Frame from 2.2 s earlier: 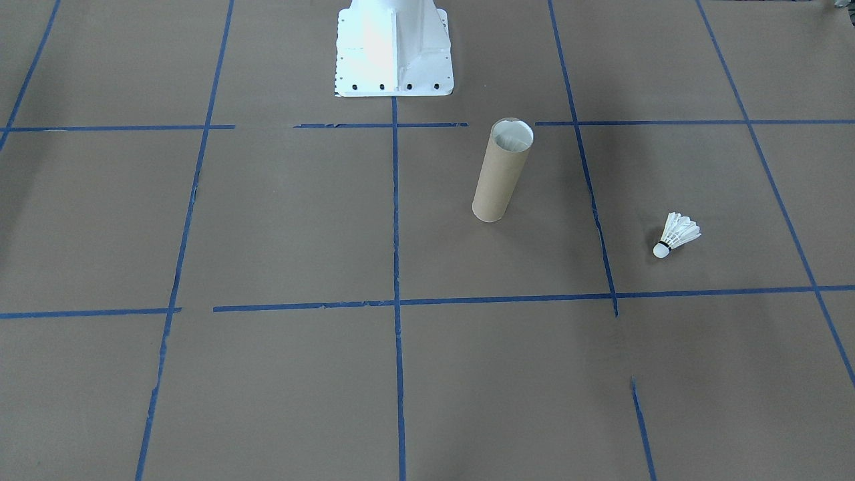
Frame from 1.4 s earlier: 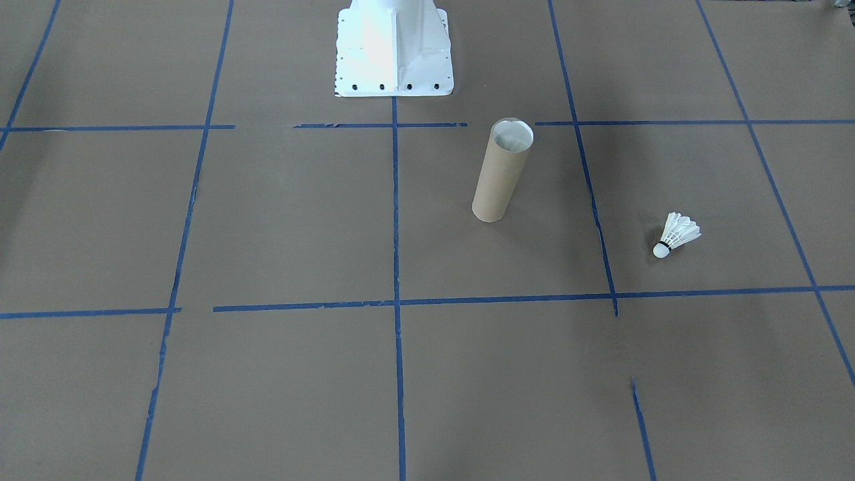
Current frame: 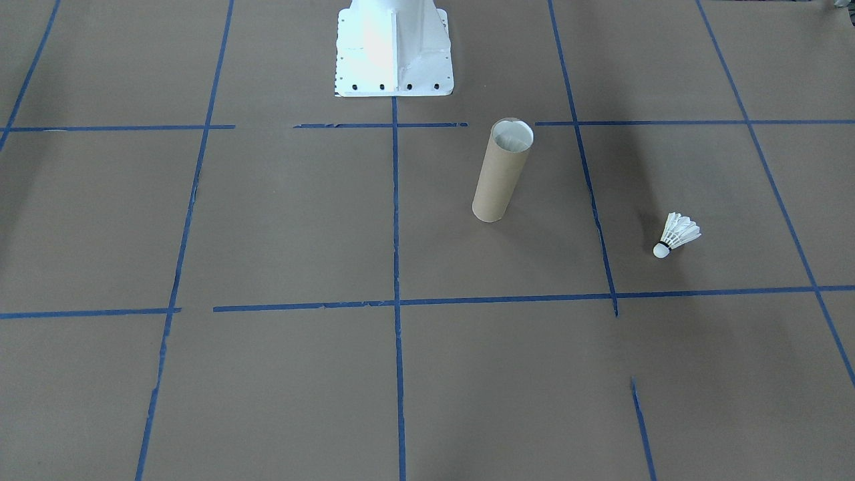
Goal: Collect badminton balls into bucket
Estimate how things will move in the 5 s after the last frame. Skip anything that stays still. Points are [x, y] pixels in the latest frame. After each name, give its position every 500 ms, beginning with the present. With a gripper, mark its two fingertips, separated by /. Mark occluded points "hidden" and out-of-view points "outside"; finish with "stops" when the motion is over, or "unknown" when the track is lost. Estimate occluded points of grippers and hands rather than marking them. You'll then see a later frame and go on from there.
white shuttlecock: [677, 234] [677, 234] [677, 234] [677, 234] [677, 234] [677, 234] [671, 223] [662, 210] [654, 196] [652, 182] [650, 168]
black robot gripper: outside outside outside [713, 209]/[729, 211] [700, 217]/[712, 218] [687, 224]/[695, 226] [677, 215]/[685, 216] [669, 202]/[677, 203] [661, 189]/[669, 190] [652, 176]/[661, 174] [643, 163]/[653, 159]

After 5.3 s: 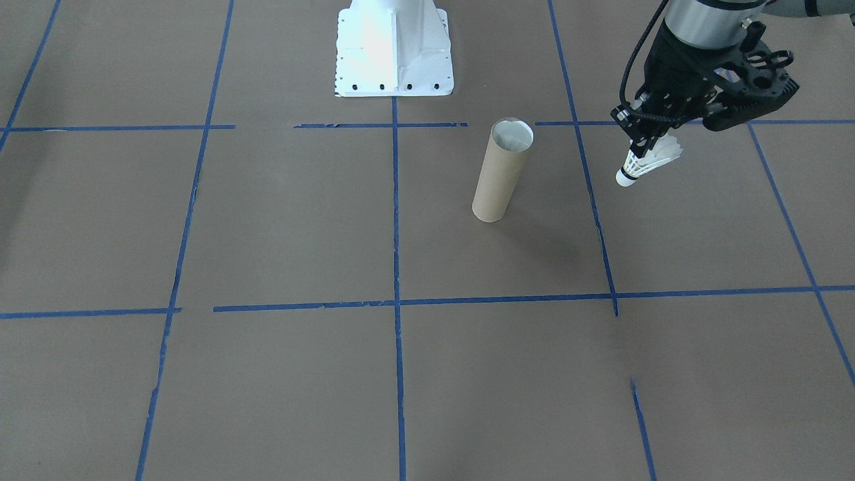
white shuttlecock: [649, 159] [626, 127] [600, 104] [567, 109] [533, 113] [527, 121] [521, 129] [513, 136] stops
black robot gripper: [637, 154]/[648, 148] [613, 123]/[623, 117] [585, 102]/[596, 97] [551, 108]/[560, 103] [516, 113]/[525, 109] [510, 124]/[521, 120] [505, 134]/[517, 130] [503, 143]/[522, 135] [529, 150]/[580, 142] [598, 158]/[670, 153] [751, 170]/[827, 175]

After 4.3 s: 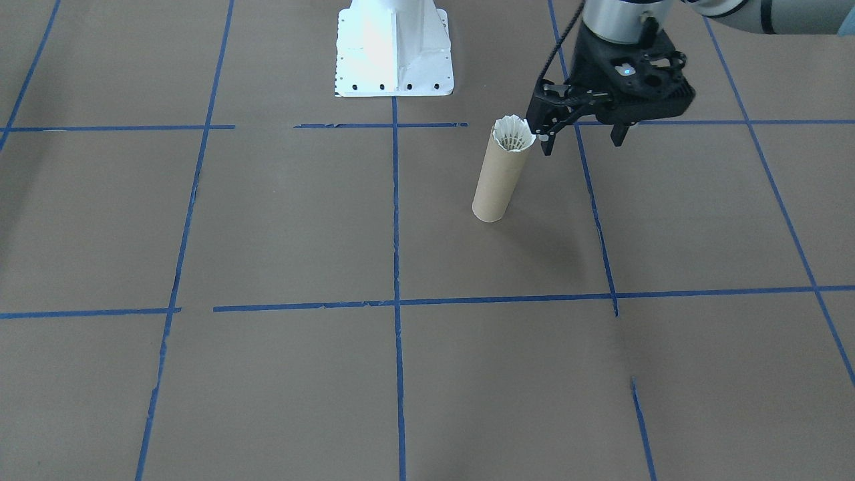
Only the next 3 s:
black robot gripper: [546, 154]/[617, 146] [699, 166]/[774, 168] outside outside outside outside outside

